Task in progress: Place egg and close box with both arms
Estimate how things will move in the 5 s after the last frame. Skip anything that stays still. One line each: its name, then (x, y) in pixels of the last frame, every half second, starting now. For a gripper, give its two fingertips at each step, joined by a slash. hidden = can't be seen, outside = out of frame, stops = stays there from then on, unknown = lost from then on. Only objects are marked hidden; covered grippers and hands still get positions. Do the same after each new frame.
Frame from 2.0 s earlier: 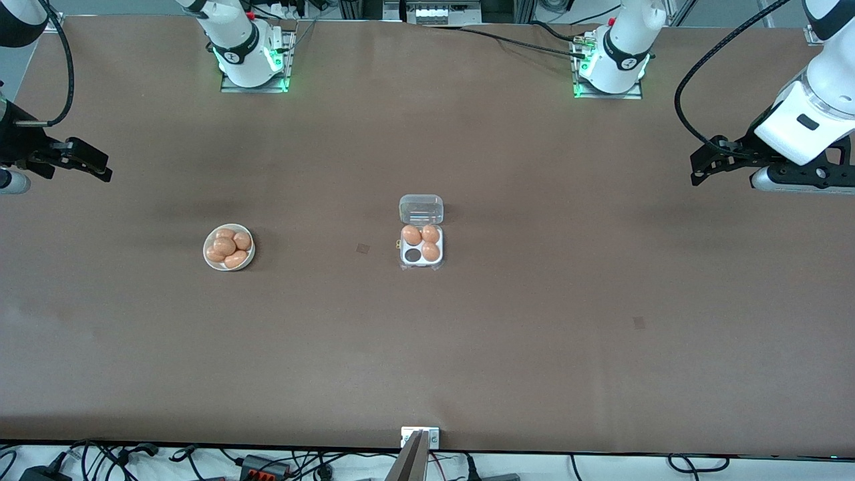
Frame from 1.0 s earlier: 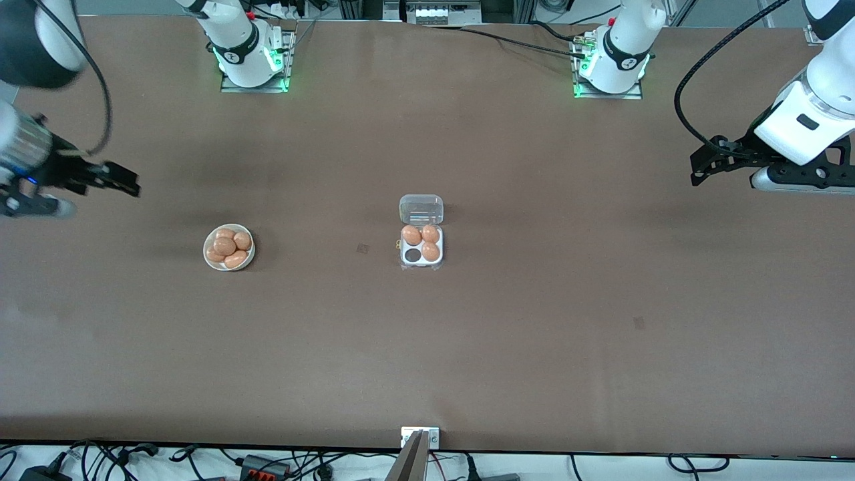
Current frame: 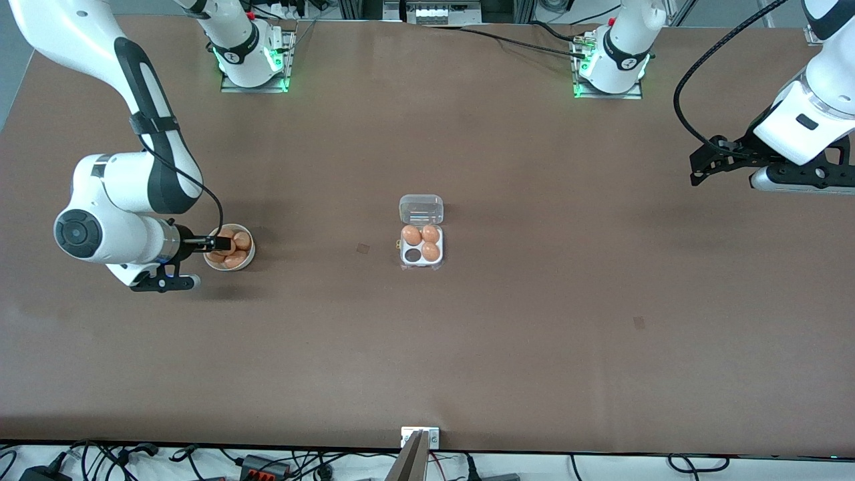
brown egg: (224, 246) (224, 246) (224, 246) (224, 246) (245, 249) (333, 250) (379, 249) (408, 249) stops
robot's right gripper: (188, 247)/(225, 245) (202, 247)/(237, 247) (206, 247)/(237, 247) (215, 247)/(232, 247) (225, 251)/(243, 249) (323, 254)/(342, 249) (384, 239)/(402, 237) (395, 247)/(412, 246) (399, 248)/(416, 247) (396, 247)/(418, 247) (360, 252)/(401, 254)

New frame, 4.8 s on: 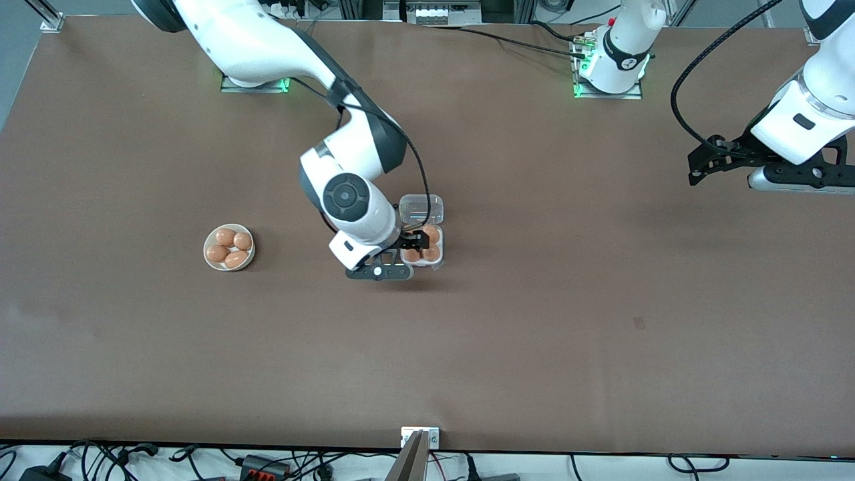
robot's left gripper: (693, 185)/(747, 188) (692, 184)/(747, 187) (689, 166)/(743, 169) (681, 173)/(720, 176) (660, 157)/(662, 158) (555, 151)/(555, 151) (483, 157)/(483, 157) (443, 159)/(444, 159) (424, 181)/(425, 181) (427, 230)/(427, 230) (442, 240)/(442, 240)
robot's right gripper: (378, 248)/(416, 248) (297, 260)/(341, 268) (173, 264)/(218, 276) (50, 235)/(98, 242) (49, 211)/(99, 215) (54, 190)/(103, 194) (56, 187)/(105, 190) (56, 186)/(105, 190) (55, 184)/(104, 187) stops

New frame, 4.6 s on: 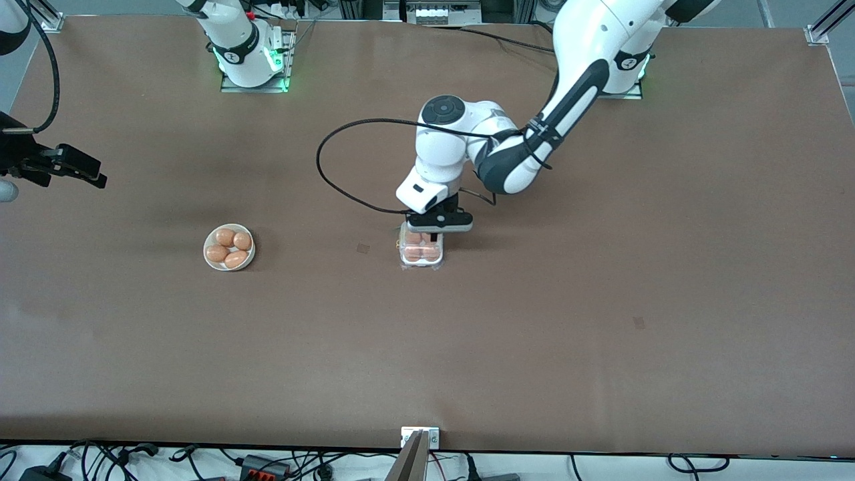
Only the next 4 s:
robot's left gripper: (431, 239)/(432, 239) (450, 237)/(451, 237) (481, 228)/(482, 228) (553, 229)/(568, 234) (599, 202)/(649, 212) (670, 197)/(721, 203) (718, 178)/(773, 180) (700, 172)/(754, 176) (698, 167)/(751, 171)

